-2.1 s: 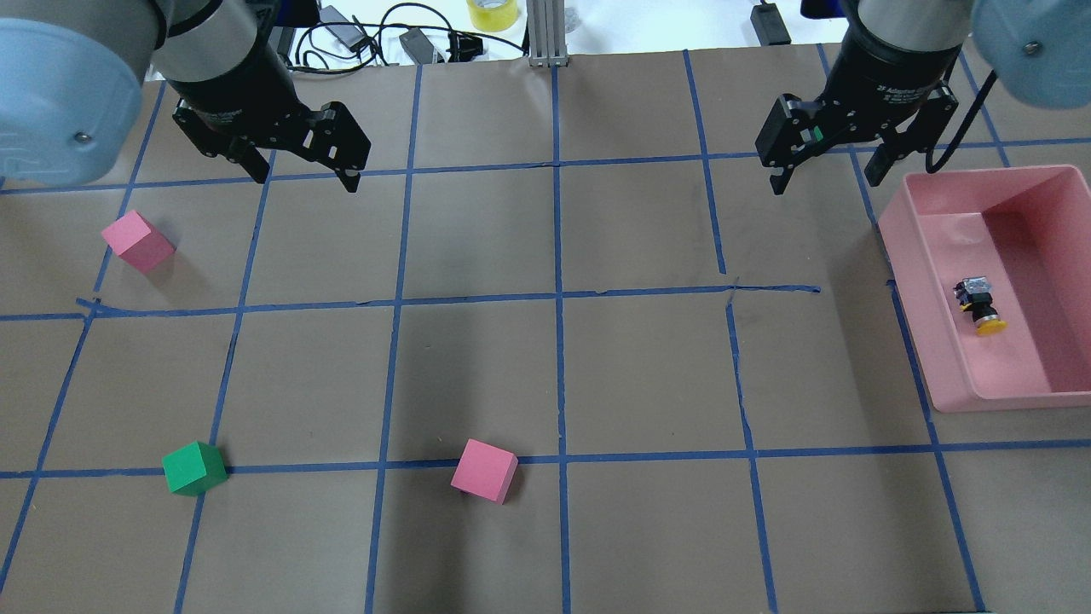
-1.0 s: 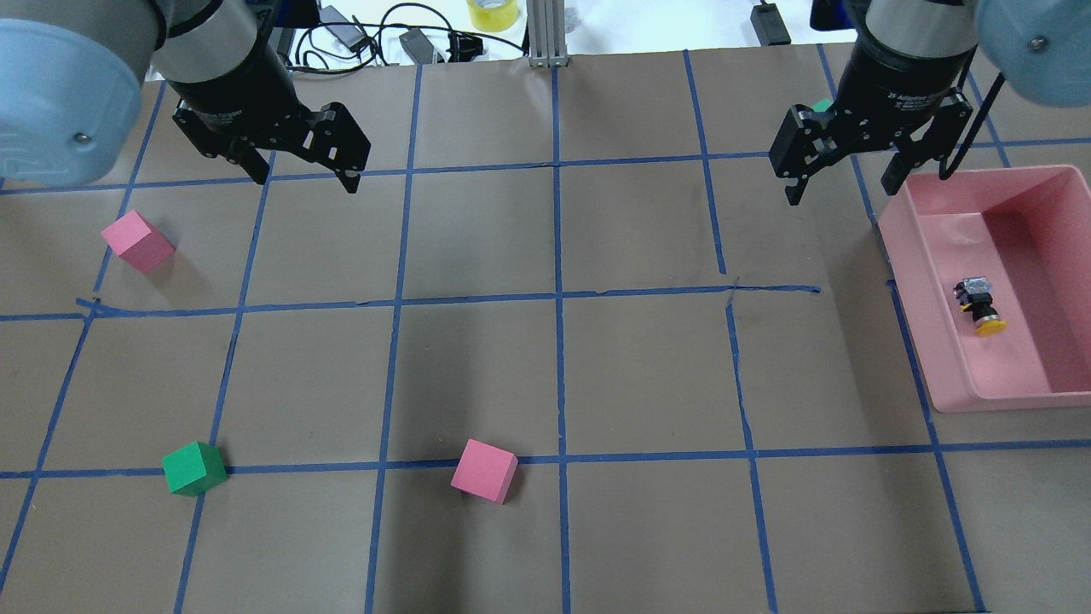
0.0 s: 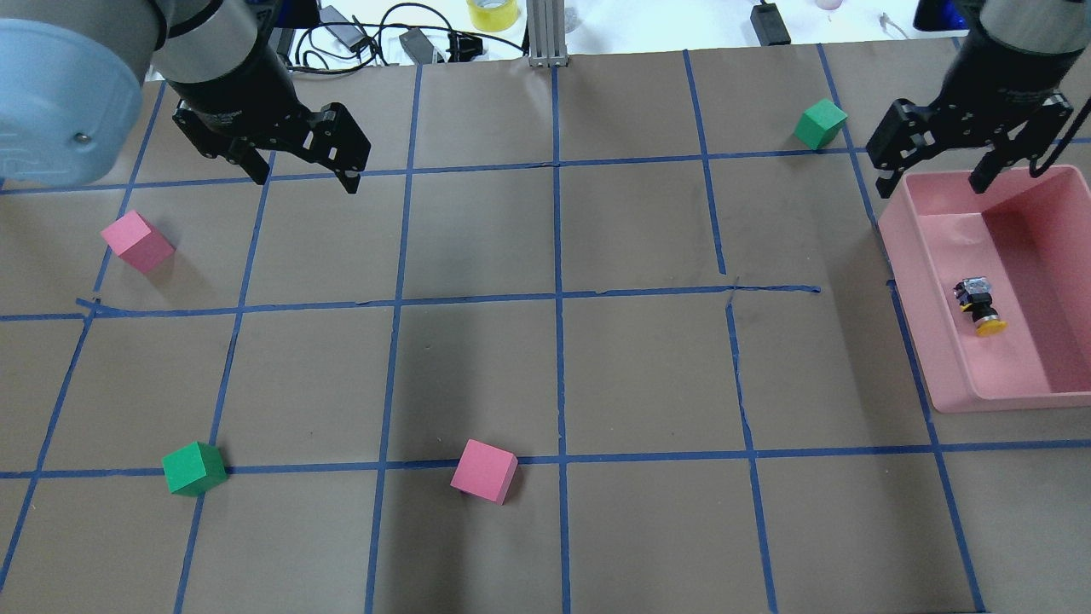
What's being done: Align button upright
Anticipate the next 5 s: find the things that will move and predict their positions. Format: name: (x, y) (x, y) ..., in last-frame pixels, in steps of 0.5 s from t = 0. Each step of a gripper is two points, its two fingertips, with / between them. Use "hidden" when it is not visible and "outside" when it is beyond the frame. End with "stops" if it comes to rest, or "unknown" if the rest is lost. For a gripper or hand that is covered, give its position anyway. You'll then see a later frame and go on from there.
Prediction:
black push button with yellow cap: (979, 305) (979, 305) (979, 305) (979, 305) (979, 305) (979, 305) (982, 307) (1001, 299) (996, 273) (889, 244) (783, 214)
robot's right gripper: (885, 191)/(973, 187) (986, 193)/(1066, 184) (997, 239)/(1071, 233) (973, 267)/(1041, 265) (965, 280)/(1032, 280) (964, 288)/(1030, 288) (975, 296)/(1007, 296) (981, 292)/(1010, 292) (1024, 252)/(1056, 252) (1009, 200)/(1044, 198) (815, 170)/(847, 168)

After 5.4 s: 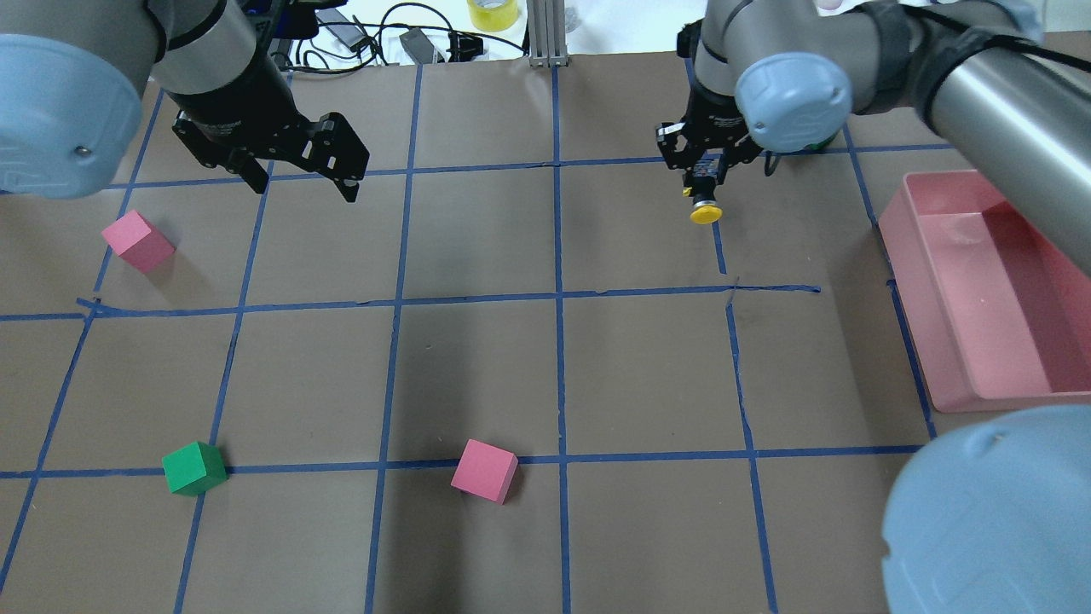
black push button with yellow cap: (704, 193) (621, 206) (557, 218) (539, 230) stops
robot's left gripper: (268, 188)/(351, 195) (267, 188)/(350, 195) (267, 188)/(350, 195) (267, 188)/(350, 195) (268, 187)/(351, 194) (264, 176)/(349, 182) (269, 178)/(352, 183) (296, 181)/(376, 182) (396, 202)/(467, 206) (440, 257)/(505, 261) (465, 275)/(523, 279)
robot's right gripper: (689, 181)/(718, 179) (595, 199)/(621, 198) (544, 209)/(569, 209) (528, 220)/(553, 220) (522, 222)/(561, 220) (530, 209)/(590, 201) (623, 182)/(691, 178) (719, 173)/(797, 166) (739, 166)/(820, 159) (749, 153)/(834, 147) (757, 157)/(845, 150)

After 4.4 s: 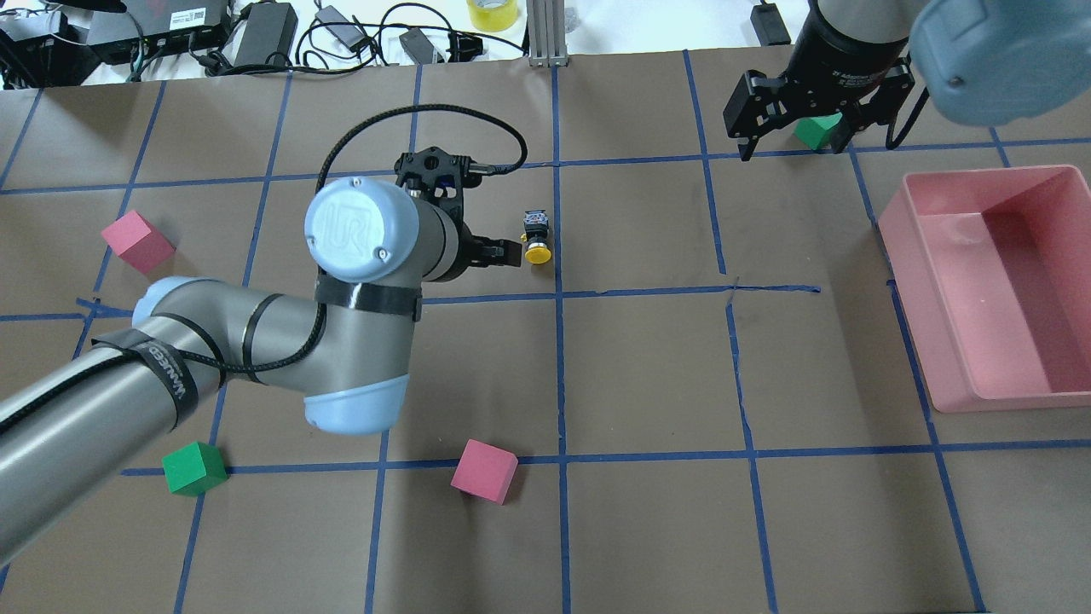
robot's left gripper: (437, 249)/(502, 253) (461, 274)/(521, 278) (478, 271)/(532, 274) (501, 267)/(553, 266) (516, 261)/(567, 260) (520, 258)/(569, 257) (514, 256)/(562, 255) (522, 256)/(557, 256) (529, 251)/(553, 251) (531, 235)/(556, 235) (535, 206)/(562, 206)

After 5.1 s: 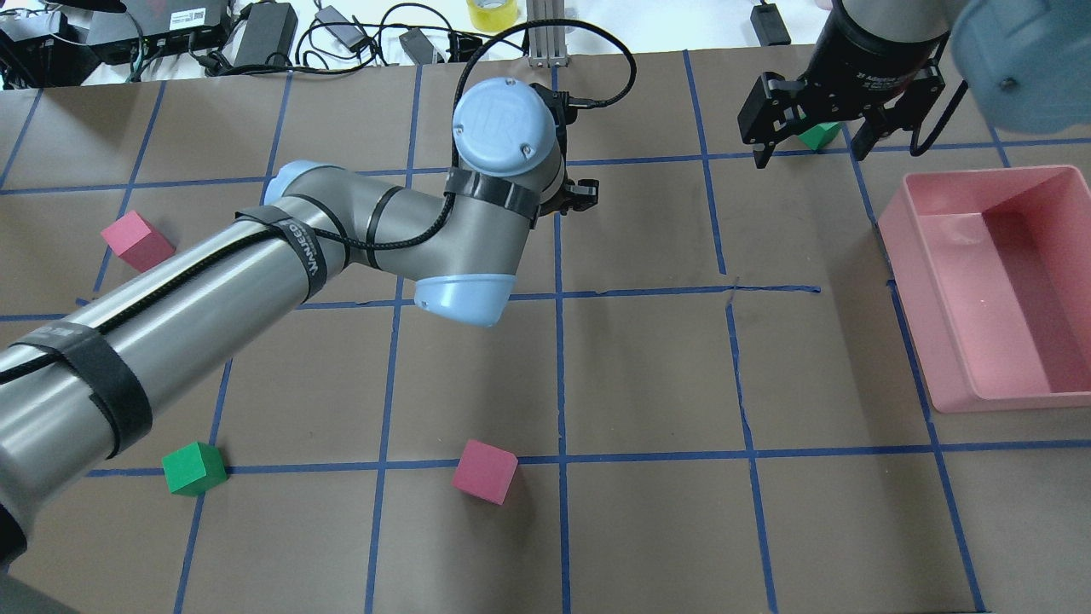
black push button with yellow cap: hidden (537, 239) (548, 240) (554, 236) (549, 250) (552, 259) stops
robot's left gripper: (534, 207)/(562, 207) (522, 255)/(551, 254) (533, 254)/(562, 250) (541, 243)/(568, 236) (539, 257)/(565, 248) (543, 266)/(568, 256) (543, 271)/(568, 261) (534, 273)/(573, 258) (502, 253)/(561, 232) (432, 238)/(505, 227) (358, 219)/(446, 214)

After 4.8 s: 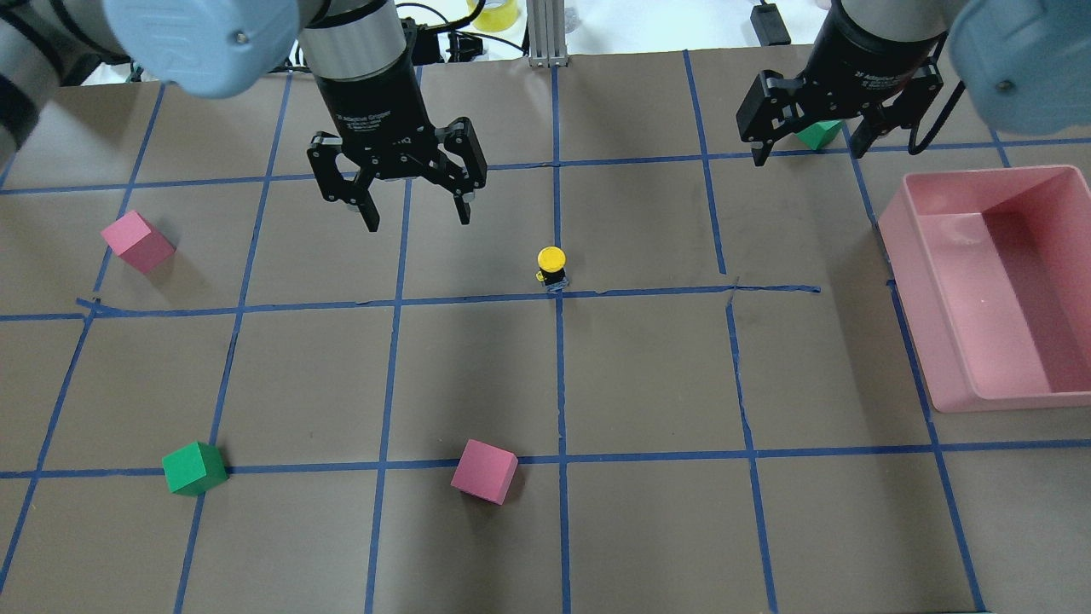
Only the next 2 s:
robot's left gripper: (379, 228)/(463, 220) (336, 189)/(423, 191) (305, 152)/(389, 156) (283, 166)/(369, 168) (281, 173)/(367, 175)

